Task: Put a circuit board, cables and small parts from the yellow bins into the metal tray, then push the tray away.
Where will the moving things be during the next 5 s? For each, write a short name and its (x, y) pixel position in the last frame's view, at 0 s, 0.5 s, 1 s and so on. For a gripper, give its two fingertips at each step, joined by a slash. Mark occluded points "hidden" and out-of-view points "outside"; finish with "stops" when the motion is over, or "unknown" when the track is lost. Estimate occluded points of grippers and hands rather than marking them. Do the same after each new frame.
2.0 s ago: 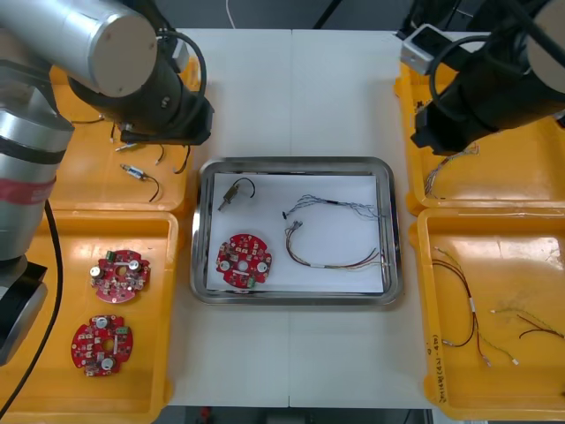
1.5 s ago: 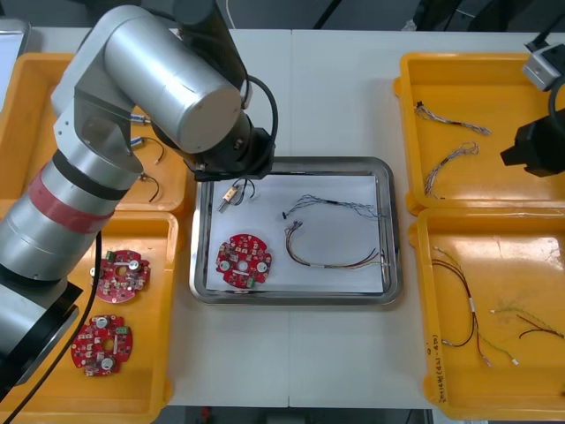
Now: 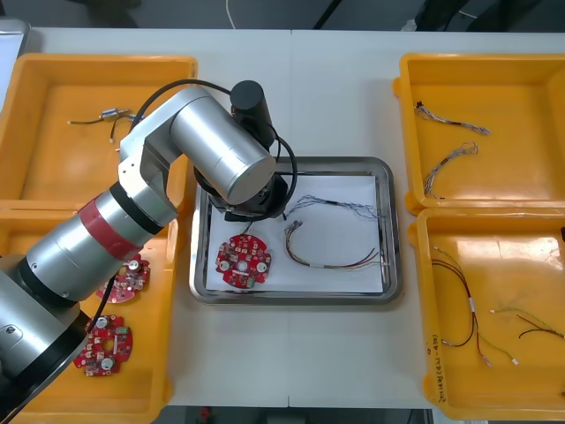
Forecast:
robot's left gripper: (271, 208)/(249, 206) (273, 208)/(247, 205) (255, 190)/(225, 189) (214, 163)/(183, 165) (147, 154)/(115, 160) (83, 174)/(50, 178) (55, 201)/(21, 206) (48, 228)/(14, 232) stops
robot's right gripper: (563, 236)/outside (563, 235)/outside (563, 235)/outside (563, 235)/outside (563, 235)/outside (539, 235)/outside (441, 224)/(465, 208) (368, 242)/(385, 214) (332, 280)/(342, 248) (304, 297)/(307, 265) (301, 320)/(301, 288)

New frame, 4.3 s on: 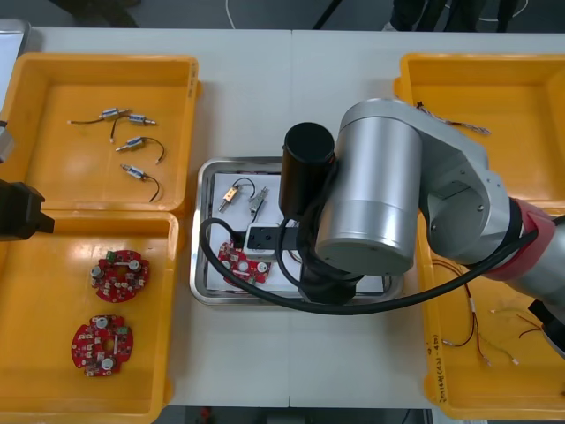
small silver motor with black wire: (256, 206) (256, 206) (256, 206) (256, 206) (256, 206) (256, 204) (255, 198) (257, 182) (262, 159) (261, 144) (261, 126)
small brass-tinted motor with curved wire: (234, 192) (234, 192) (234, 192) (234, 192) (234, 192) (234, 191) (233, 185) (235, 170) (241, 147) (241, 133) (241, 116)
metal tray with white liner: (296, 231) (296, 231) (296, 231) (296, 231) (296, 231) (296, 229) (295, 222) (297, 203) (301, 179) (299, 163) (298, 145)
round red circuit board: (244, 261) (244, 261) (244, 261) (244, 261) (244, 261) (244, 259) (244, 253) (246, 234) (251, 207) (250, 190) (249, 170)
grey twisted cable bundle: hidden hidden (333, 207) (333, 207) (333, 207) (333, 205) (333, 199) (334, 182) (338, 159) (337, 145) (336, 129)
red, black and yellow cable harness: (328, 254) (328, 254) (328, 254) (328, 254) (328, 254) (328, 252) (328, 245) (330, 226) (334, 201) (333, 185) (331, 167)
robot's right gripper: (317, 289)/(321, 257) (299, 313)/(300, 280) (296, 322)/(296, 291) (292, 318)/(292, 288) (293, 315)/(293, 284) (293, 302)/(292, 292) (293, 295)/(293, 287) (296, 274)/(296, 266) (300, 246)/(300, 239) (298, 228)/(298, 221) (295, 206)/(295, 199)

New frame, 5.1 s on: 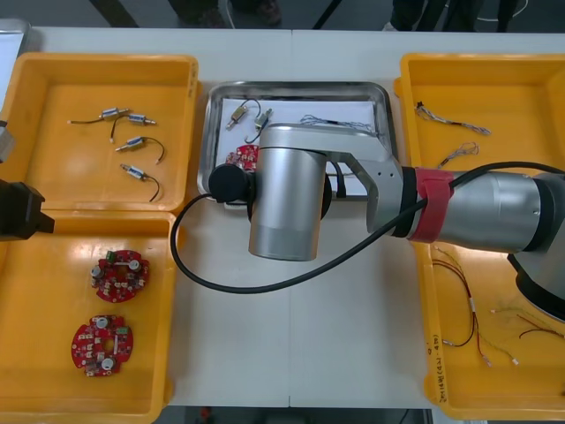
small silver motor with black wire: (260, 123) (260, 111) (259, 99) (259, 89) (261, 78) (263, 76) (264, 75) hidden (264, 75) stops
small brass-tinted motor with curved wire: (241, 112) (240, 101) (240, 90) (240, 79) (242, 68) (244, 65) stops
metal tray with white liner: (298, 141) (297, 128) (296, 114) (296, 102) (299, 91) stops
round red circuit board: (249, 166) (250, 152) (251, 139) (253, 129) (254, 119) stops
grey twisted cable bundle: (335, 125) (335, 113) (335, 100) (333, 89) (333, 79) (334, 76) (335, 75) hidden hidden (335, 75) (335, 75)
red, black and yellow cable harness: (331, 163) (331, 150) (331, 136) (330, 124) (330, 113) (331, 111) (331, 110) (331, 110) hidden (331, 110) (331, 110)
robot's right gripper: (295, 201)/(295, 195) (297, 186)/(297, 180) (295, 171)/(295, 165) (297, 159)/(297, 153) (297, 146)/(297, 141) (300, 144)/(300, 138) (302, 155)/(302, 128) (305, 161)/(308, 131) (307, 173)/(318, 142) (334, 164)/(359, 140) (426, 160)/(454, 147)

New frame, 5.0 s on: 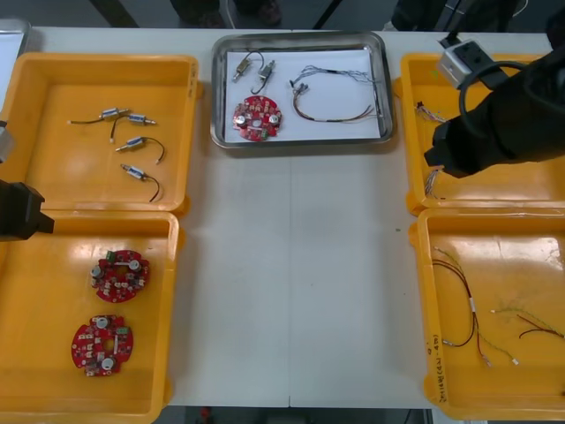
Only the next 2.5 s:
robot's right gripper: (426, 160)/(454, 147) (512, 190)/(546, 186) (550, 218)/outside (551, 230)/outside stops

